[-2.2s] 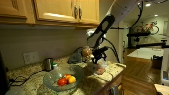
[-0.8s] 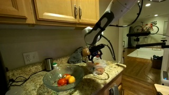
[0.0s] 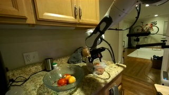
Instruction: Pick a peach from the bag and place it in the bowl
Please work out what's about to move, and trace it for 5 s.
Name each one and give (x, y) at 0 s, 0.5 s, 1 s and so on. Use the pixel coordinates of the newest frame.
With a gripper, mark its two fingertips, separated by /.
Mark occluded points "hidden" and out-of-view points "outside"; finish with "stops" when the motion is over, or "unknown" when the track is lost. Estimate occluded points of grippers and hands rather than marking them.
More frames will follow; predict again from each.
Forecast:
gripper: (100, 62)/(93, 65) (100, 62)/(93, 65) (101, 63)/(94, 67) (101, 64)/(94, 67) (100, 63)/(93, 66) (98, 62)/(91, 65) (98, 63)/(90, 66) (98, 63)/(91, 66) (99, 63)/(92, 66) (100, 63)/(92, 66) (102, 65)/(95, 68)

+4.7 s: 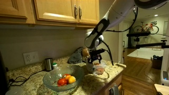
gripper: (100, 64)/(93, 67) (105, 66)/(97, 70) (108, 67)/(101, 70) (100, 64)/(94, 67) (98, 63)/(91, 66) (98, 63)/(92, 66) (99, 63)/(92, 66) (100, 63)/(94, 66) (101, 63)/(94, 66) (101, 64)/(96, 67) (101, 64)/(96, 66)

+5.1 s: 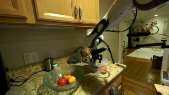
red-orange peach: (97, 65) (97, 65) (96, 64) (95, 63) (92, 62) (91, 60) (89, 59) (86, 59) (82, 58) (79, 58) (76, 60)
gripper: (101, 64)/(96, 66) (100, 64)/(96, 66) (99, 62)/(94, 64) (97, 61)/(93, 63) (95, 59)/(90, 62) (93, 57)/(88, 60) (91, 56)/(87, 58) (88, 55)/(83, 57) (85, 55)/(80, 57) (82, 55)/(77, 56) (79, 57)/(74, 58)

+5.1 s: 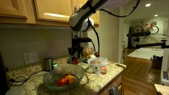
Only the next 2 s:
red-orange peach: (76, 61) (74, 64) (74, 66) (73, 71) (73, 72)
gripper: (78, 58)/(73, 59) (77, 61)/(72, 62) (77, 63)/(72, 65) (77, 64)/(72, 66) (78, 61)/(70, 64)

